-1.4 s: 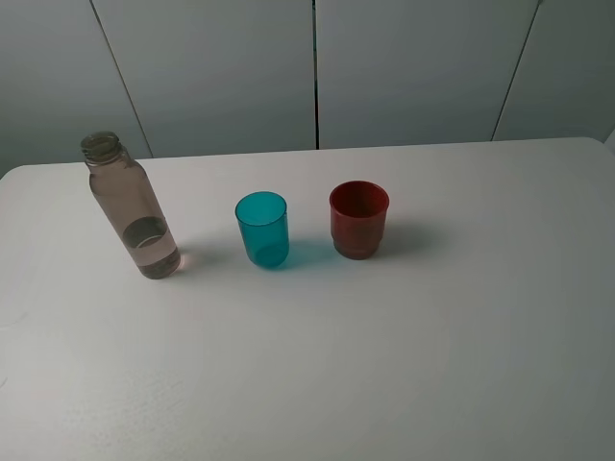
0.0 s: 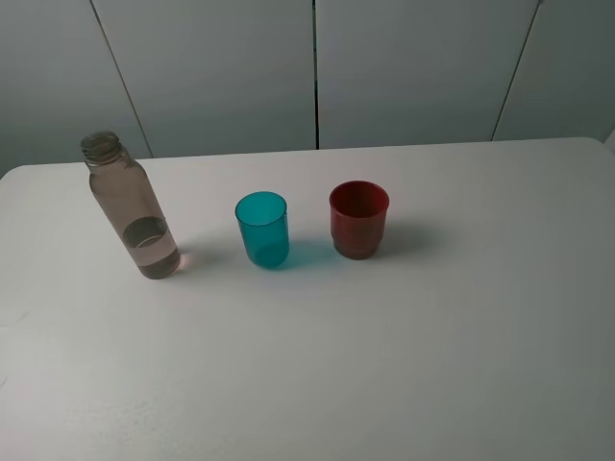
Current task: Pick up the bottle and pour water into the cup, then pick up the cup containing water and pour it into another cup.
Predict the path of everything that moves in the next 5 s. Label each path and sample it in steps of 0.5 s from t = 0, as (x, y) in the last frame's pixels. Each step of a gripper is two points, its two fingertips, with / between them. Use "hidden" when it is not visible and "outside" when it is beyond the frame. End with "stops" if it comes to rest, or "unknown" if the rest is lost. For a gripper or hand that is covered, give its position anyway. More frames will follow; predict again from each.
black robot gripper: outside outside outside outside (30, 243)/(0, 209) (71, 269)/(15, 231) (90, 263)/(34, 225) (107, 256)/(53, 218) (122, 250)/(69, 213) (119, 249)/(67, 212) (118, 233)/(67, 198)

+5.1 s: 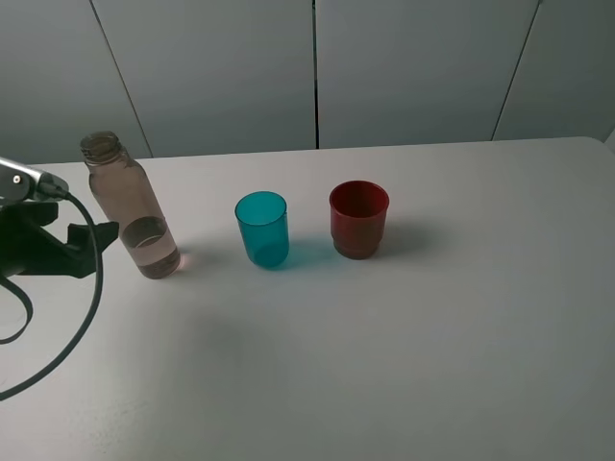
translucent brown bottle: (131, 206) (131, 206) (131, 206) (132, 206) (132, 204) (134, 201) (134, 201) (135, 201) (135, 200) (137, 198) (139, 194)
black robot gripper: (118, 230)/(67, 195) (126, 227)/(77, 192) (133, 224)/(86, 190) (138, 222)/(91, 188) (139, 219)/(92, 184) (144, 210)/(100, 176) (160, 221)/(117, 185) (173, 217)/(134, 181) (172, 205)/(135, 172) (172, 203)/(141, 176) (173, 201)/(147, 179)

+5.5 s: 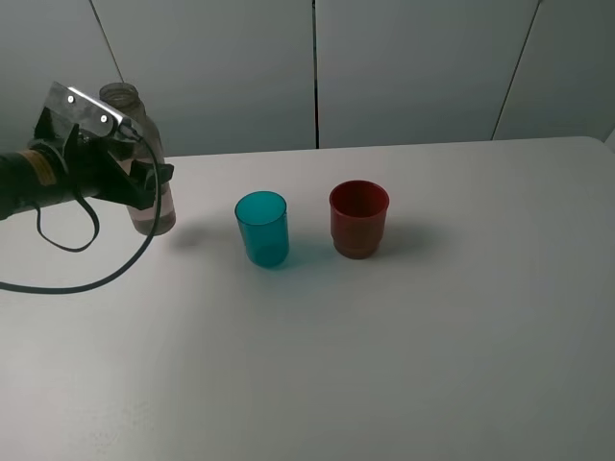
translucent brown bottle: (140, 159) (145, 128) (165, 122) (180, 120) (184, 127) (188, 137) (190, 140) (190, 147) (193, 145) (190, 141) (191, 134)
black robot gripper: (173, 171)/(147, 149) (177, 144)/(150, 123) (187, 149)/(165, 122) (194, 154)/(177, 122) (192, 162)/(181, 124) (190, 170)/(188, 129) (189, 171)/(193, 130) (185, 175)/(196, 135) (184, 173)/(200, 133) (179, 170)/(199, 130) (179, 163)/(203, 124)

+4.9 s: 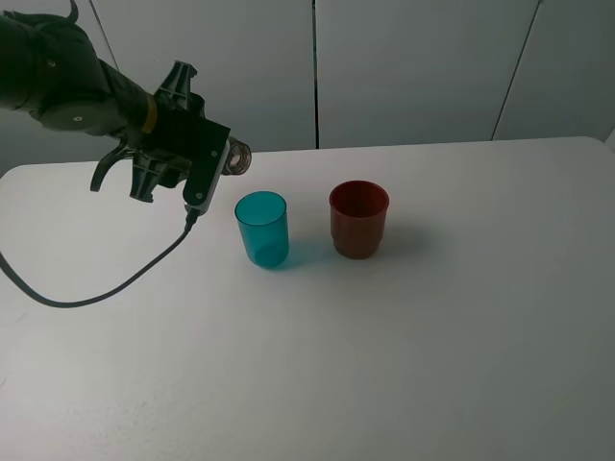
translucent brown bottle: (190, 135) (192, 131) (192, 130) (193, 127) (194, 125) (193, 123) (192, 121) (192, 118) (191, 115) stops
black robot gripper: (179, 164)/(202, 125) (180, 159)/(206, 122) (178, 157)/(207, 121) (179, 154)/(209, 119) (179, 152)/(210, 118) (178, 150)/(210, 116) (177, 147)/(210, 115) (176, 144)/(210, 113) (175, 141)/(211, 111) stops

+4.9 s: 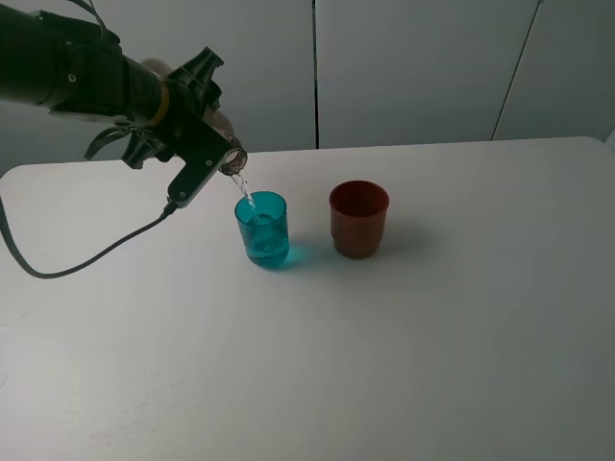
translucent brown bottle: (190, 112) (191, 111) (192, 110) (193, 109) (195, 105) (194, 97) (196, 88) (202, 77) (210, 76) (207, 86) (207, 94)
black robot gripper: (173, 137)/(211, 109) (174, 136)/(213, 109) (174, 135)/(214, 109) (175, 134)/(216, 108) (176, 129)/(218, 105) (175, 122)/(219, 99) (175, 112)/(222, 90) (182, 101)/(230, 82) (191, 102)/(234, 82) (198, 119)/(221, 87) (209, 131)/(213, 91)

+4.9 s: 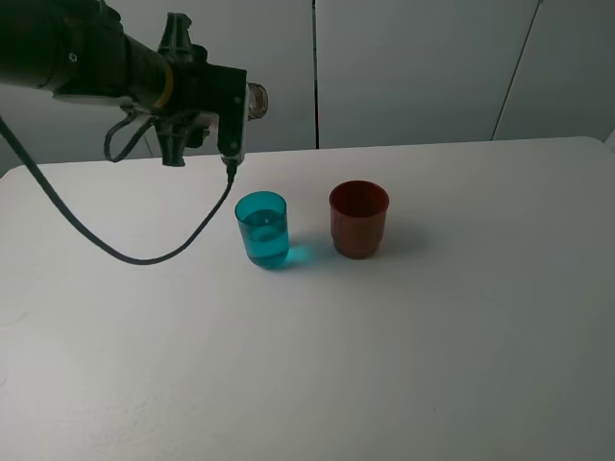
translucent brown bottle: (205, 94) (222, 95) (240, 96) (242, 96) (242, 107) (244, 122) (247, 131) (254, 135) (257, 138) stops
black robot gripper: (204, 133)/(210, 91) (234, 124)/(225, 92) (265, 115)/(240, 93) (268, 105)/(241, 90) (267, 113)/(241, 99) (268, 126)/(243, 113) (272, 138)/(246, 123) (278, 142)/(252, 126) (281, 145)/(255, 129) (283, 149)/(257, 131) (283, 152)/(257, 133)

